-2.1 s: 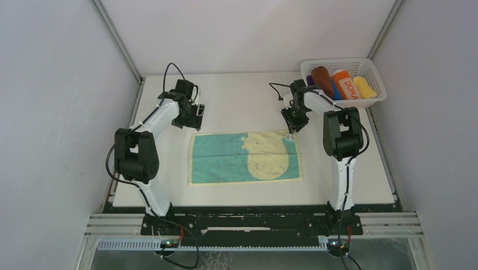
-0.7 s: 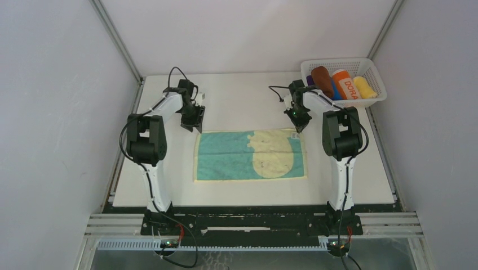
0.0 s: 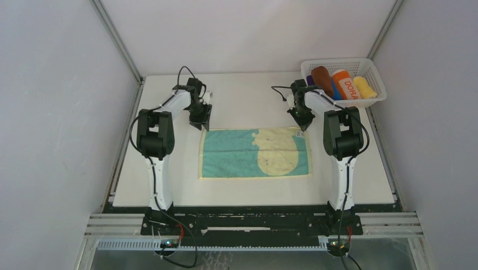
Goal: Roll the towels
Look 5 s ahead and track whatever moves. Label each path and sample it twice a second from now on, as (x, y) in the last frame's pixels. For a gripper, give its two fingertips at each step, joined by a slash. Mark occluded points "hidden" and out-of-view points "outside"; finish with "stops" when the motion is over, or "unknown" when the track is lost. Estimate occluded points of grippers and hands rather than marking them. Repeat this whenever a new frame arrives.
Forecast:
teal and yellow towel: (255, 152) (256, 152) (256, 152) (256, 151) (255, 149) (255, 150) (256, 156) (256, 160) (256, 165) stops
robot's left gripper: (202, 129)/(208, 130) (203, 130)/(209, 131) (204, 131)/(209, 132) (206, 131)/(206, 131) (201, 124)/(201, 124) (198, 135)/(198, 135) (197, 147)/(197, 147) (197, 151)/(197, 151) (199, 169)/(199, 169) stops
robot's right gripper: (305, 130)/(305, 130) (305, 130)/(305, 130) (305, 130)/(306, 129) (306, 129)/(306, 129) (308, 118)/(309, 118) (310, 130)/(310, 129) (313, 140)/(313, 140) (315, 143)/(315, 143) (314, 161)/(314, 161) stops

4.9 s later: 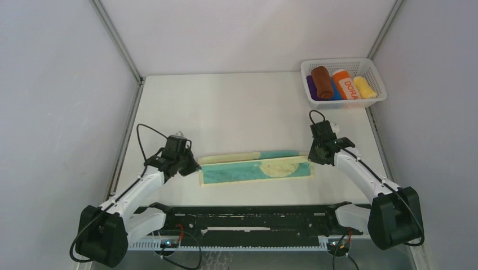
robot's left gripper: (199, 167)/(199, 167) (200, 177)/(200, 176) (194, 179)/(202, 174) (194, 175)/(202, 170) (196, 184)/(202, 180) (197, 182)/(202, 178) (198, 182)/(201, 179) (199, 182)/(201, 180) (199, 183)/(201, 182) stops
robot's right gripper: (314, 160)/(315, 160) (313, 170)/(315, 171) (310, 164)/(319, 169) (307, 163)/(316, 168) (311, 171)/(317, 176) (310, 172)/(316, 176) (311, 174)/(317, 177) stops

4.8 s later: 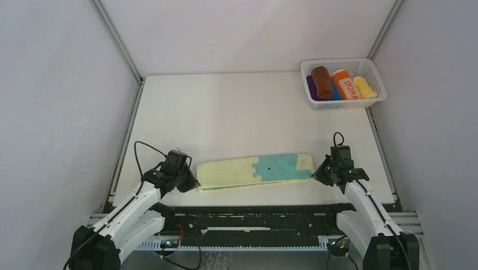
robot's left gripper: (198, 184)/(198, 184) (199, 183)/(200, 182) (200, 183)/(201, 182) (199, 182)/(199, 182) (200, 190)/(200, 190) (193, 187)/(201, 182) (204, 167)/(207, 165) (208, 162)/(211, 160) (195, 167)/(204, 161) (189, 174)/(201, 166) (188, 174)/(202, 166)
robot's right gripper: (314, 176)/(314, 176) (313, 176)/(313, 177) (313, 176)/(313, 176) (313, 176)/(313, 176) (315, 176)/(315, 177) (312, 156)/(319, 161) (302, 151)/(307, 154) (306, 150)/(311, 154) (310, 157)/(320, 161) (308, 166)/(317, 168) (313, 166)/(313, 166)

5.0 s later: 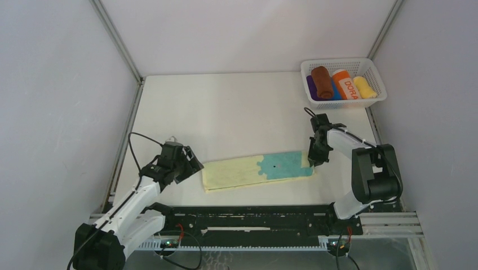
teal and yellow towel: (260, 170) (274, 165) (266, 166) (258, 169) (254, 171) (253, 172) (252, 172) (251, 172) (250, 171) (249, 170) (247, 168)
robot's left gripper: (188, 174)/(202, 166) (196, 171)/(209, 163) (212, 174)/(221, 168) (220, 174)/(224, 171) (225, 174)/(227, 173) (225, 175)/(228, 173) (224, 175)/(227, 173) (204, 177)/(214, 171) (235, 165)/(241, 163) (228, 179)/(232, 176) (225, 179)/(230, 176)
robot's right gripper: (313, 165)/(314, 166) (316, 145)/(317, 145) (276, 152)/(277, 152) (247, 163)/(247, 163) (235, 171)/(236, 171) (232, 172)/(232, 172) (227, 174)/(232, 173) (234, 167)/(245, 165) (263, 164)/(270, 166) (271, 167)/(276, 170) (257, 144)/(262, 146)

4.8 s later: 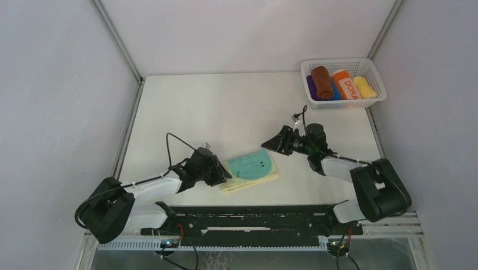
teal and yellow towel: (249, 171) (242, 161) (237, 151) (236, 149) (236, 149) (235, 156) (235, 155) (235, 154) (235, 154) (237, 157) (236, 159)
robot's left gripper: (226, 179)/(230, 176) (222, 173)/(226, 170) (222, 133)/(232, 130) (211, 136)/(222, 133) (215, 140)/(223, 138) (213, 135)/(229, 134) (191, 156)/(208, 148) (191, 174)/(206, 164) (194, 179)/(207, 167) (201, 179)/(213, 167) (206, 176)/(215, 166)
robot's right gripper: (261, 145)/(267, 148) (260, 149)/(264, 153) (249, 175)/(255, 177) (251, 154)/(256, 154) (251, 162)/(253, 161) (240, 174)/(247, 171) (234, 181)/(239, 172) (237, 185)/(241, 177) (236, 182)/(238, 177) (233, 181)/(234, 181) (232, 184)/(232, 183)

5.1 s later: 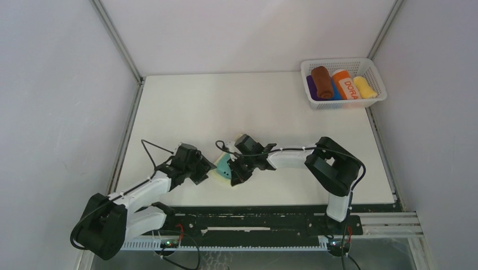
robot's left gripper: (207, 175)/(215, 167) (213, 173)/(213, 173) (212, 175)/(212, 175) (210, 175)/(212, 172) (203, 177)/(210, 168) (208, 180)/(212, 173) (212, 180)/(217, 173) (214, 177)/(218, 170) (215, 176)/(219, 170) (217, 173)/(221, 168) (218, 172)/(222, 167)
robot's right gripper: (232, 184)/(233, 184) (230, 186)/(233, 184) (228, 191)/(232, 184) (230, 185)/(230, 184) (231, 182)/(232, 182) (233, 182)/(233, 182) (233, 182)/(233, 183) (233, 183)/(234, 183) (233, 183)/(235, 183) (235, 180)/(240, 174) (233, 181)/(237, 174)

